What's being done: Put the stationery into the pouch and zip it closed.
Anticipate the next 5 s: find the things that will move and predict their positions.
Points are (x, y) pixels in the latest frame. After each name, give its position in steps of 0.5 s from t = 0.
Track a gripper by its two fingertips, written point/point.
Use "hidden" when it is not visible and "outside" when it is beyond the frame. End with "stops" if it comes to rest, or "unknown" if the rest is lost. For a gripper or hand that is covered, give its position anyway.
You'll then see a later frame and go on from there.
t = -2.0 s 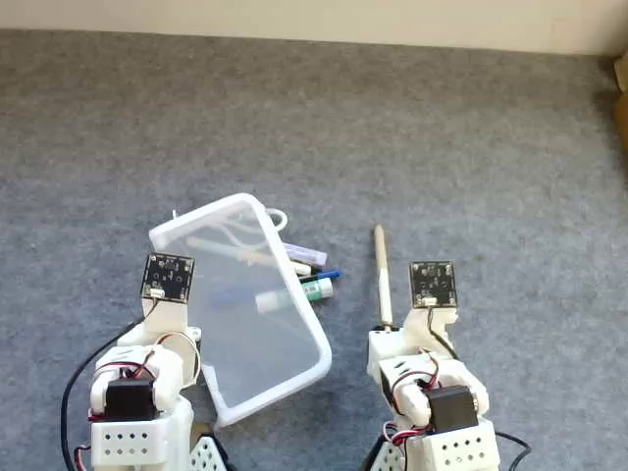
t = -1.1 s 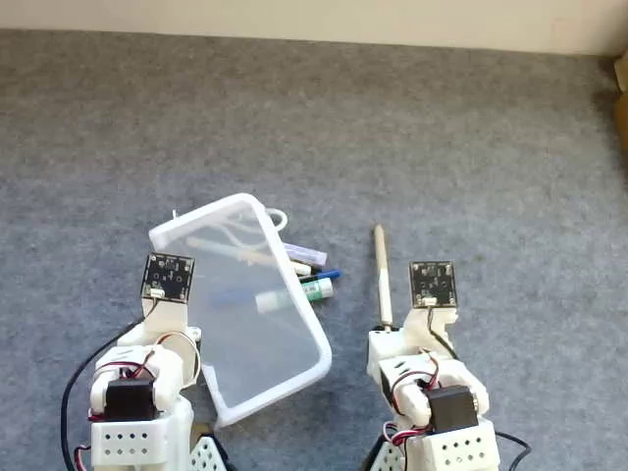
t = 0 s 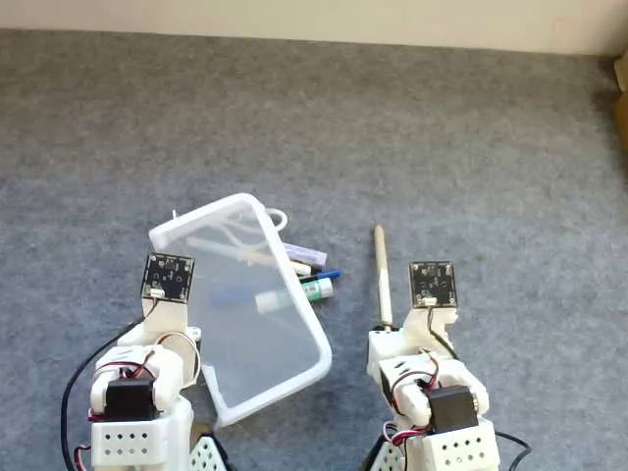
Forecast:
white mesh zipper pouch: (241, 308) (240, 308) (238, 308) (237, 308) (237, 308) (237, 308) (237, 308) (240, 308) (246, 309) (252, 311) (256, 317)
beige pen: (383, 280) (383, 280) (383, 280) (380, 279) (365, 278) stops
left gripper: (177, 339)/(185, 339) (162, 337)/(171, 338) (148, 336)/(157, 336) (135, 336)/(144, 336) (122, 339)/(132, 338) (120, 339)/(129, 339) (120, 339)/(129, 339) (128, 338)/(138, 338) (148, 335)/(158, 335) (165, 332)/(174, 334) (169, 332)/(178, 334)
right gripper: (389, 329)/(397, 329) (389, 329)/(397, 329) (389, 329)/(397, 329) (387, 316)/(396, 316) (385, 274)/(396, 271) (349, 271)/(359, 266) (304, 277)/(313, 271) (277, 288)/(286, 281) (279, 306)/(287, 300) (283, 321)/(292, 315) (299, 323)/(308, 317)

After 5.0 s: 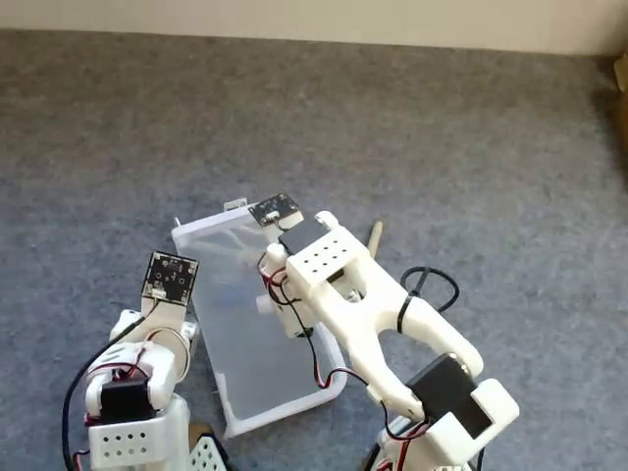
white mesh zipper pouch: (256, 317) (258, 318) (255, 312) (271, 304) (277, 298) (271, 298) (270, 298) (270, 298) (273, 298) (291, 297) (302, 296)
left gripper: (169, 332)/(178, 334) (173, 332)/(182, 334) (173, 332)/(182, 334) (181, 308)/(195, 310) (174, 284)/(209, 280) (135, 266)/(181, 260) (136, 250)/(179, 251) (146, 234)/(184, 244) (161, 221)/(194, 237) (197, 215)/(229, 230) (228, 205)/(254, 216)
right gripper: (299, 323)/(308, 317) (284, 334)/(292, 328) (285, 326)/(293, 320) (287, 323)/(296, 317) (291, 318)/(299, 312) (306, 293)/(315, 288) (314, 282)/(323, 277) (321, 274)/(329, 270) (328, 267)/(337, 263) (341, 263)/(350, 259) (348, 260)/(357, 257)

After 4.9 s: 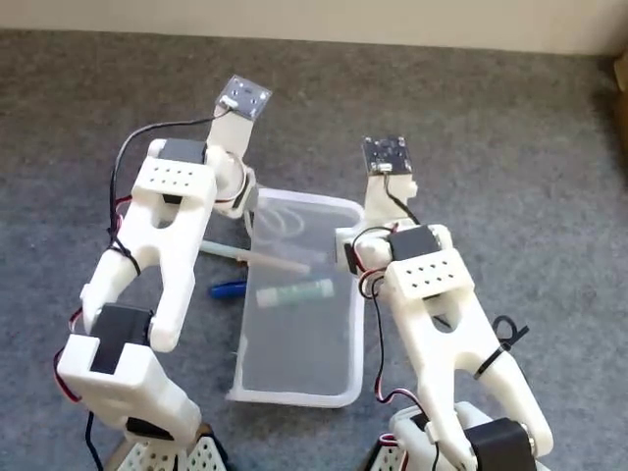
white mesh zipper pouch: (301, 296) (303, 294) (297, 287) (296, 282) (295, 277) (298, 274) (303, 273) (311, 272) stops
left gripper: (222, 207)/(251, 220) (248, 196)/(262, 203) (253, 184)/(259, 190) (245, 170)/(249, 176) (237, 155)/(239, 162) (240, 148)/(242, 155) (250, 145)/(252, 152) (264, 146)/(266, 153) stops
right gripper: (348, 260)/(357, 257) (348, 260)/(357, 257) (348, 260)/(358, 257) (349, 258)/(360, 255) (349, 257)/(363, 254) (335, 239)/(358, 229) (312, 211)/(348, 189) (292, 185)/(350, 153) (273, 184)/(328, 147) (266, 176)/(312, 137) (261, 167)/(302, 124)

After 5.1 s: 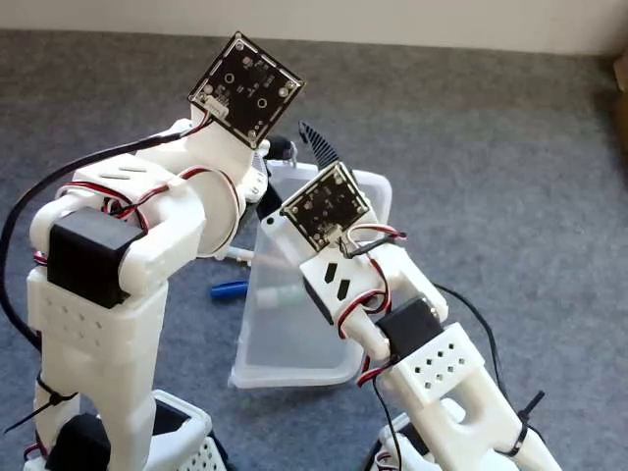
white mesh zipper pouch: (309, 275) (308, 275) (302, 278) (300, 279) (306, 274) (302, 255) (292, 234) (288, 237) (283, 240) (279, 243) (276, 247)
left gripper: (264, 150)/(266, 157) (260, 150)/(262, 157) (259, 152)/(261, 158) (243, 145)/(281, 172) (194, 156)/(253, 185) (142, 192)/(208, 213) (100, 239)/(163, 247) (106, 264)/(166, 272) (112, 289)/(168, 297) (119, 296)/(179, 308) (127, 276)/(201, 298)
right gripper: (260, 165)/(300, 122) (252, 168)/(272, 126) (253, 161)/(265, 135) (258, 155)/(265, 142) (273, 147)/(284, 133) (288, 127)/(301, 111) (296, 111)/(309, 96) (278, 151)/(291, 137) (260, 192)/(272, 178) (251, 216)/(263, 202) (256, 218)/(270, 202)

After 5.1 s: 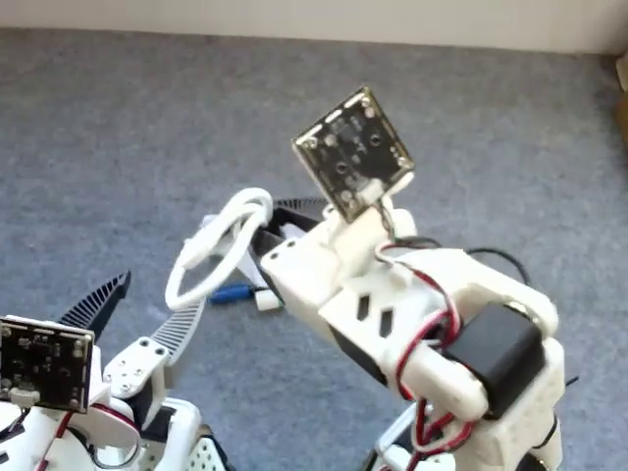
white mesh zipper pouch: (276, 247) (264, 261) (262, 260) (259, 257) (273, 265) (272, 265) (273, 265) (273, 266) (276, 266) (287, 265) (273, 255)
left gripper: (129, 272)/(205, 296) (164, 263)/(226, 285) (189, 267)/(235, 290) (182, 269)/(206, 278) (183, 268)/(192, 272) (184, 268)/(193, 272) (185, 270)/(194, 274) (185, 270)/(194, 274) (194, 271)/(203, 275) (220, 273)/(229, 278) (199, 265)/(208, 269)
right gripper: (257, 218)/(271, 202) (240, 241)/(251, 226) (238, 243)/(248, 228) (249, 258)/(259, 244) (285, 288)/(295, 274) (334, 270)/(345, 258) (383, 264)/(395, 254) (411, 270)/(424, 262) (420, 272)/(433, 264) (416, 267)/(429, 258) (414, 261)/(441, 250)

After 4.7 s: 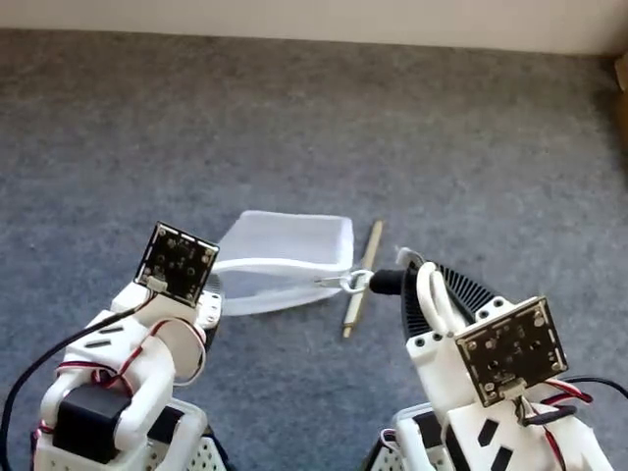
white mesh zipper pouch: (282, 262) (268, 251) (256, 243) (249, 251) (238, 250) (221, 247) stops
left gripper: (208, 271)/(216, 276) (194, 261)/(202, 265) (182, 254)/(191, 256) (177, 255)/(186, 258) (166, 255)/(175, 258) (150, 255)/(159, 258) stops
right gripper: (409, 267)/(422, 259) (418, 257)/(454, 243) (421, 252)/(479, 233) (402, 268)/(475, 242) (385, 266)/(448, 249) (365, 257)/(422, 248) (356, 247)/(404, 245) (355, 247)/(396, 247) (355, 250)/(391, 250) (361, 252)/(386, 252) (366, 253)/(381, 254)

